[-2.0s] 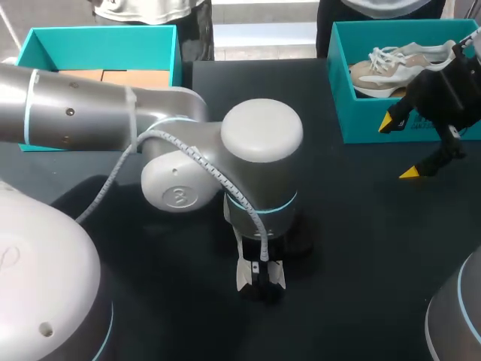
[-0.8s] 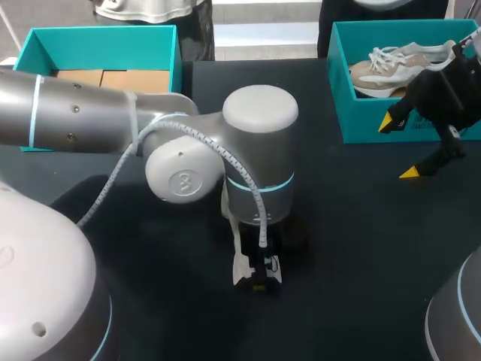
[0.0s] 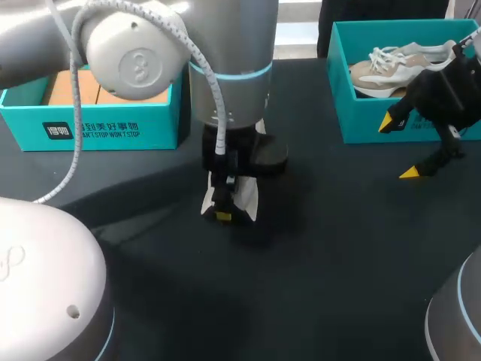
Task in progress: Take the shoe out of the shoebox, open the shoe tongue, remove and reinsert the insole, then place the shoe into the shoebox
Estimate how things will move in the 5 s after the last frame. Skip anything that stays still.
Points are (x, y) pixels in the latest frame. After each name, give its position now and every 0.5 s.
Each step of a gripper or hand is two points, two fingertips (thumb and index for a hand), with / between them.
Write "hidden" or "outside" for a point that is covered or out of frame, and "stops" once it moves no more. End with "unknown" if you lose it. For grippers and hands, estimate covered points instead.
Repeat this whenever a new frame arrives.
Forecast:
white sneaker with black logo: (234, 158) (225, 142) (196, 117) (133, 84) (78, 63) (58, 56) (39, 44) (31, 32) (36, 29) (45, 31) (55, 36)
hand on the left: outside outside (314, 2)/(309, 6) outside (354, 19)/(342, 22) (339, 13)/(334, 19) outside outside outside outside outside
hand on the right: outside outside (435, 17)/(446, 23) outside (437, 18)/(452, 23) (450, 18)/(463, 23) outside outside outside outside outside
robot's left gripper: (227, 214)/(226, 222) (220, 193)/(218, 200) (179, 169)/(175, 175) (105, 133)/(100, 138) (36, 97)/(30, 102) (28, 95)/(22, 100) (5, 87)/outside (7, 68)/(3, 72) (11, 65)/(7, 70) (1, 69)/outside outside

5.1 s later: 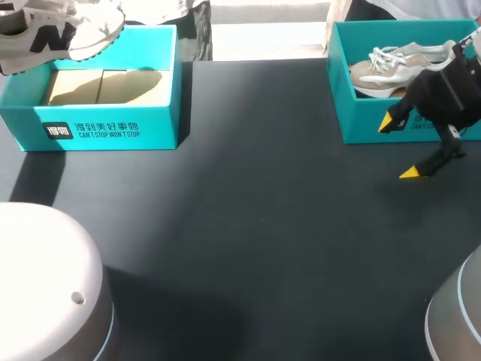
white sneaker with black logo: (56, 36) (62, 44) (68, 51) (80, 62) (91, 80) (93, 95) (93, 103) stops
robot's left gripper: outside outside outside (17, 60)/(9, 58) (35, 82)/(27, 80) (30, 106)/(23, 105) (36, 118)/(29, 117) (43, 122)/(31, 119) (43, 111)/(28, 110) (41, 97)/(24, 96) (35, 80)/(15, 82)

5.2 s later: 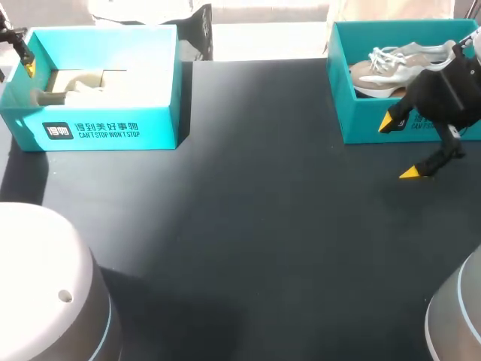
robot's left gripper: (31, 79)/(5, 83) (34, 84)/outside stops
robot's right gripper: (402, 179)/(383, 138) (399, 130)/(399, 93) (390, 98)/(407, 68) (382, 64)/(410, 42) (401, 36)/(438, 28) (399, 32)/(439, 30) (426, 25)/(464, 19) (428, 21)/(466, 15) (441, 40)/(478, 36) (445, 55)/(470, 51) (442, 60)/(466, 55)

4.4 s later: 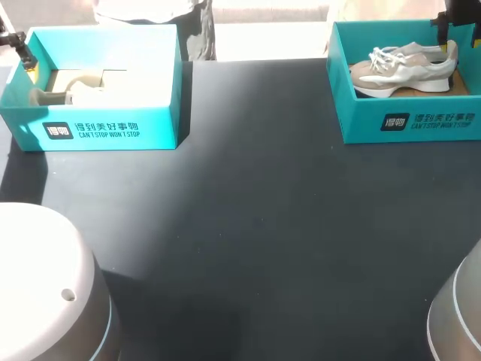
beige and white sneaker: (405, 70) (405, 70) (405, 69) (404, 69) (410, 55) (417, 22) (413, 3) (404, 5) (376, 29) (354, 61) (348, 68)
hand on the left: outside outside outside outside outside outside outside outside outside (262, 7)/(250, 16) (292, 41)/(277, 56)
robot's right gripper: (446, 53)/(471, 49) (443, 59)/(467, 54) (442, 64)/(459, 61) (452, 67)/(457, 66) (463, 54)/(468, 53) (478, 19)/outside outside outside (449, 21)/(455, 19) (431, 49)/(438, 46) (426, 58)/(433, 56)

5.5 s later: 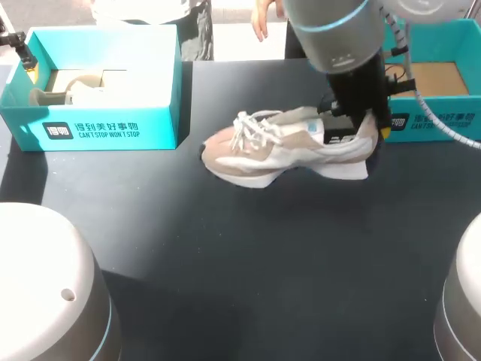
beige and white sneaker: (291, 147) (261, 202) (255, 226) (248, 244) (240, 240) stops
robot's right gripper: (375, 139)/(381, 138) (345, 195)/(351, 194) (337, 236)/(343, 235) (317, 236)/(323, 235) (303, 240)/(317, 238) (282, 224)/(323, 215) (292, 191)/(332, 167) (312, 185)/(341, 150) (326, 197)/(340, 158) (355, 199)/(346, 161) (365, 198)/(356, 161)

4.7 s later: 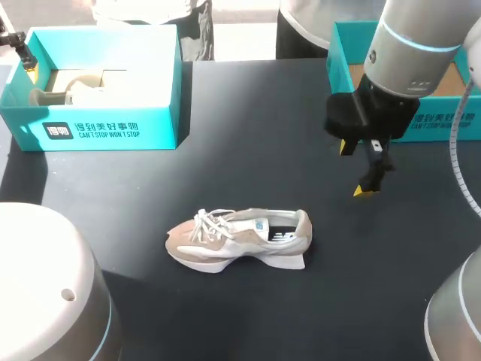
hand on the left: outside outside (283, 23)/(281, 34) (285, 26)/(283, 36) (300, 30)/(297, 39) (313, 26)/(310, 36) (320, 25)/(316, 35) (319, 28)/(315, 38) (313, 31)/(310, 41) (304, 35)/(300, 46) (286, 46)/(274, 61)
robot's right gripper: (359, 197)/(346, 160) (373, 203)/(364, 167) (372, 227)/(365, 192) (363, 244)/(357, 210) (355, 245)/(349, 210) (312, 265)/(308, 231) (306, 265)/(303, 231) (306, 263)/(304, 229) (298, 261)/(298, 227) (281, 265)/(282, 232) (275, 265)/(277, 234)

